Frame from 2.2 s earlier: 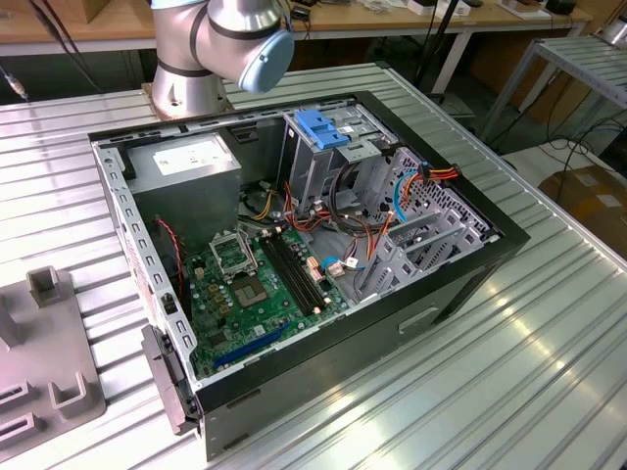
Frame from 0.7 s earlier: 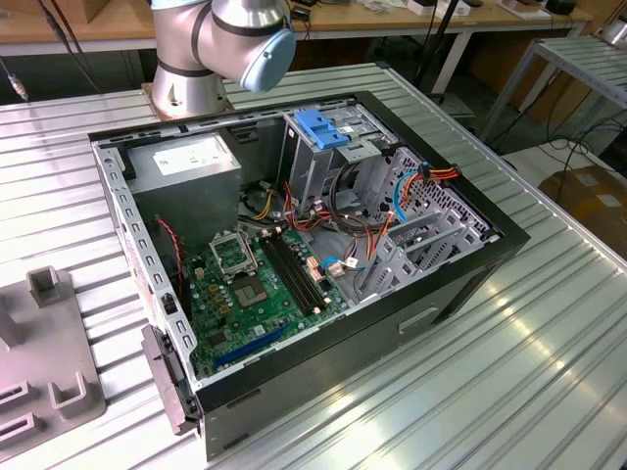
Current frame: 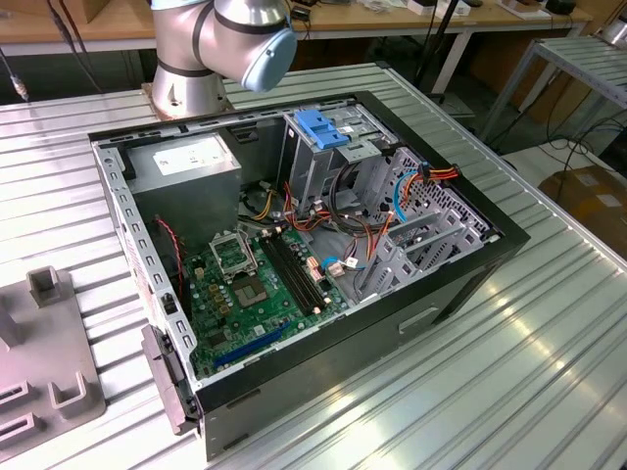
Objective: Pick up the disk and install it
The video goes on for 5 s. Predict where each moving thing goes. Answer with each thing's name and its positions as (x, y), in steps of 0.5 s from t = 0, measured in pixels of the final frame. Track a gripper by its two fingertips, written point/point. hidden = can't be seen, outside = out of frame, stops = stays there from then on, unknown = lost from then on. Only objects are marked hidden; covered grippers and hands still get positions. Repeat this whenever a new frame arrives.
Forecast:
hard disk in blue caddy: hidden hidden (4, 126) (8, 113) (12, 101) (16, 88) (25, 83) (34, 77) (43, 72) (55, 68) (69, 65)
gripper: outside outside outside outside outside outside outside outside outside outside (1, 8)/(6, 25)

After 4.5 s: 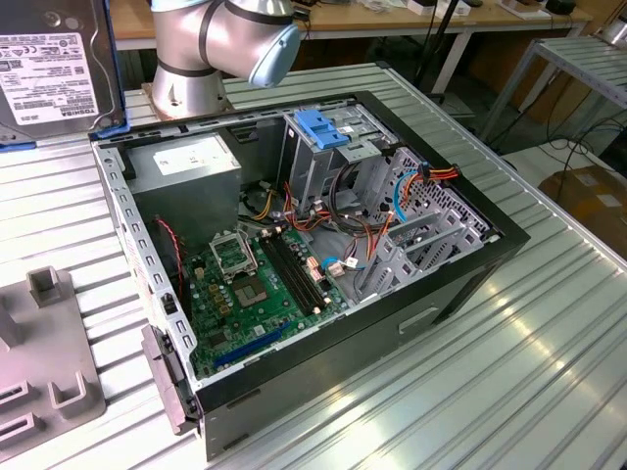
hard disk in blue caddy: (55, 68) (69, 65) (86, 63) (106, 61) (122, 61) (138, 61) (154, 61) (177, 64) (203, 69) (227, 67) (240, 69)
gripper: outside (1, 8)/(6, 25) (34, 7)/(40, 24) (58, 7)/(65, 23) (81, 7)/(89, 23) (105, 7)/(113, 22) (119, 10)/(128, 25) (129, 21)/(138, 37) (161, 27)/(172, 42) (199, 26)/(211, 41) (206, 28)/(218, 42)

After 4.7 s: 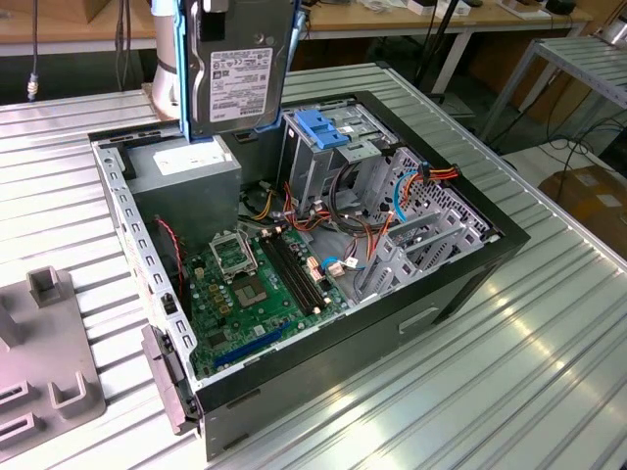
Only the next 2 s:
hard disk in blue caddy: (236, 67) (242, 70) (249, 74) (255, 78) (259, 80)
gripper: (204, 27)/(215, 41) (208, 30)/(220, 44) (216, 37)/(229, 52) (223, 42)/(236, 58) (227, 46)/(240, 61)

